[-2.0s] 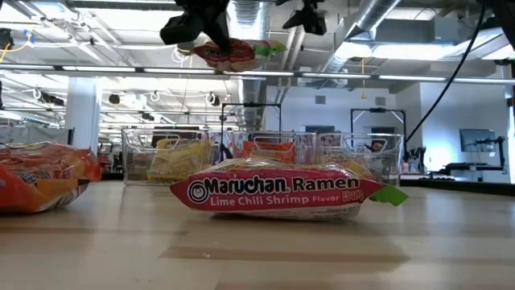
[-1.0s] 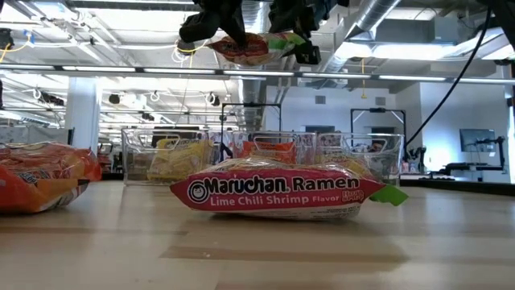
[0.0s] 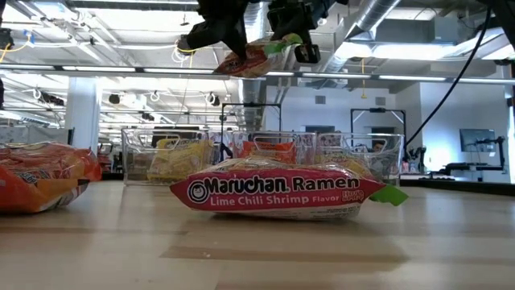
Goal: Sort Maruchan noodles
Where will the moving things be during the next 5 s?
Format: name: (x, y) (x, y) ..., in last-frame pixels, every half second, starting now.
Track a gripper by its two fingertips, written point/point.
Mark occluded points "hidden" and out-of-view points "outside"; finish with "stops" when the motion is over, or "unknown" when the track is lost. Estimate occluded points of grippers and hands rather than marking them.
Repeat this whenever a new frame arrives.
pink and green ramen packet: (256, 57) (281, 78) (307, 97) (328, 110) (339, 133) (347, 152) (350, 159) stops
robot's left gripper: (248, 47)/(246, 53) (232, 36)/(232, 41) (204, 16)/(206, 19) (188, 17)/(191, 19) (180, 27)/(184, 30) (177, 31)/(181, 33) (177, 31)/(180, 34) (174, 33)/(177, 37) (173, 35)/(176, 38) (173, 9)/(176, 12) outside
robot's right gripper: (270, 42)/(271, 45) (287, 61)/(288, 63) (317, 85)/(318, 87) (338, 99)/(338, 99) (355, 127)/(355, 127) (356, 138)/(355, 139) (354, 145)/(352, 146) (358, 144)/(353, 146) (356, 130)/(353, 133) (364, 114)/(365, 118) (361, 107)/(359, 112)

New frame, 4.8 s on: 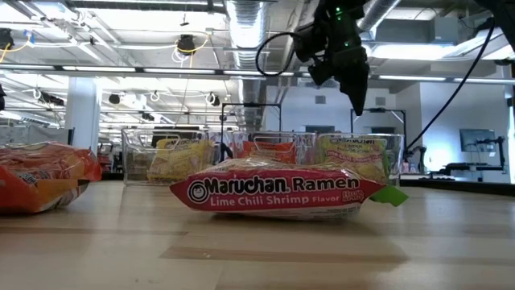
robot's left gripper: outside outside outside outside outside (51, 48)/(32, 25) (73, 80)/(54, 59) (78, 107)/(59, 88) (64, 148)/(44, 132) (40, 178)/(15, 161) (34, 190)/(22, 184)
robot's right gripper: (361, 111)/(362, 115) (360, 102)/(360, 107) (381, 72)/(381, 86) (422, 43)/(414, 65) (452, 2)/(433, 41) outside/(432, 37) outside/(424, 36) outside/(411, 37) outside/(401, 38) outside/(399, 37) (399, 7)/(389, 42)

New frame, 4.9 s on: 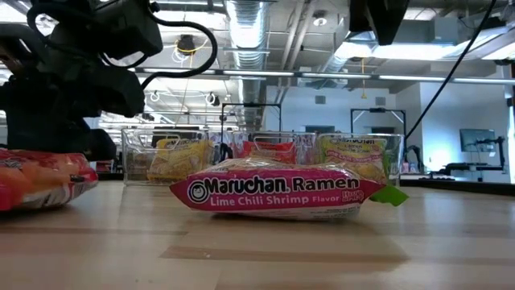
orange ramen packet: (34, 180) (50, 176) (80, 168) (122, 156) (149, 150) (172, 147) (191, 144) (210, 136) (222, 128) (226, 121) (223, 122)
robot's left gripper: (32, 193)/(13, 182) (35, 183)/(35, 183) (108, 126)/(108, 126) (141, 121)/(141, 121) (154, 122)/(154, 122) (174, 120)/(174, 120) (194, 115)/(194, 115) (210, 107)/(210, 107) (222, 101)/(222, 101) (231, 95)/(231, 95) (232, 96)/(232, 96)
robot's right gripper: (400, 7)/(390, 42) (388, 15)/(383, 47) (365, 32)/(364, 58) (368, 58)/(361, 76) (348, 63)/(347, 72) (307, 70)/(308, 87) (278, 81)/(280, 101) (259, 95)/(264, 116) (247, 90)/(251, 113) (241, 85)/(246, 108) (241, 94)/(242, 96)

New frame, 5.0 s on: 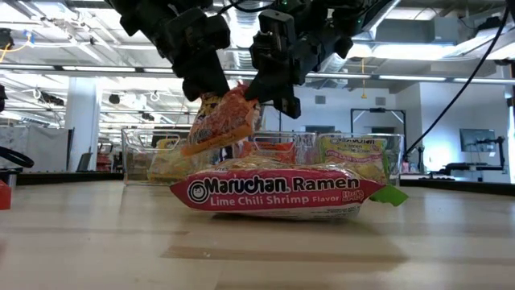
orange ramen packet: (223, 122) (223, 122) (237, 131) (245, 112) (262, 115) (271, 131) (270, 146) (270, 156) stops
robot's left gripper: (232, 96)/(232, 96) (233, 95)/(233, 90) (240, 67)/(241, 57) (246, 45)/(248, 36) (243, 51)/(246, 43) (243, 53)/(245, 45) (242, 55)/(244, 47) (241, 56)/(243, 49) (238, 59)/(240, 52) (221, 39)/(223, 31) (196, 2)/outside
robot's right gripper: (241, 95)/(242, 96) (242, 95)/(243, 96) (252, 105)/(253, 106) (251, 79)/(251, 80) (276, 96)/(276, 96) (286, 100)/(286, 100) (284, 124)/(284, 125) (285, 147)/(285, 148) (286, 145)/(286, 148) (297, 116)/(296, 123) (330, 84)/(329, 98)

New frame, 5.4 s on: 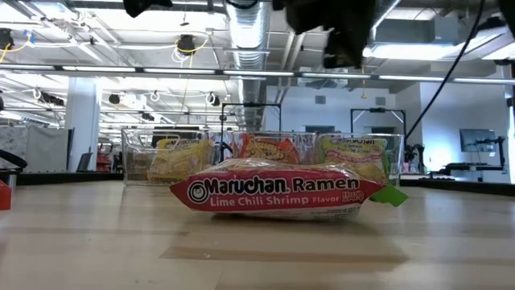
yellow ramen packet: hidden hidden hidden hidden hidden hidden hidden (505, 87) (398, 78) (305, 73) (276, 72)
robot's left gripper: (174, 3)/outside (169, 6)/outside (163, 11)/(161, 1) (162, 12)/(161, 2) (162, 12)/(161, 2) (162, 13)/(161, 4) (163, 16)/(162, 7) (164, 19)/(164, 9) (179, 33)/(181, 20) (186, 36)/(193, 22) (198, 41)/(207, 28)
robot's right gripper: (364, 46)/(358, 68) outside outside outside outside outside outside outside (408, 46)/(408, 46) (296, 50)/(296, 50) (278, 61)/(278, 61)

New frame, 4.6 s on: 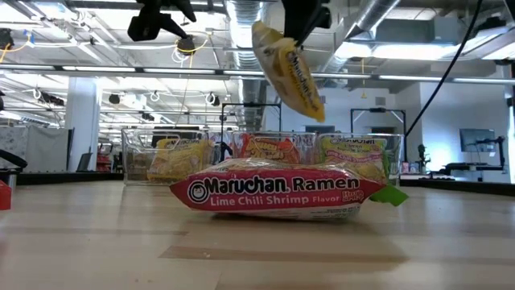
yellow ramen packet: (288, 72) (274, 72) (263, 68) (262, 68) (255, 64) (254, 59) (256, 57) (258, 56) (262, 55) (250, 78) (229, 102)
robot's left gripper: (188, 36)/(194, 22) (205, 45)/(213, 32) (228, 66)/(237, 55) (236, 74)/(246, 62) (236, 74)/(246, 62) (241, 68)/(248, 58) (245, 62)/(245, 62) (245, 63)/(245, 63) (245, 63)/(245, 63) (242, 67)/(242, 67) (226, 67)/(226, 67)
robot's right gripper: (290, 53)/(290, 53) (277, 62)/(277, 62) (270, 60)/(270, 60) (269, 60)/(269, 60) (259, 54)/(259, 54) (257, 54)/(256, 54) (258, 55)/(257, 54) (261, 56)/(257, 53) (272, 36)/(269, 36) (284, 42)/(280, 42) (290, 51)/(287, 51)

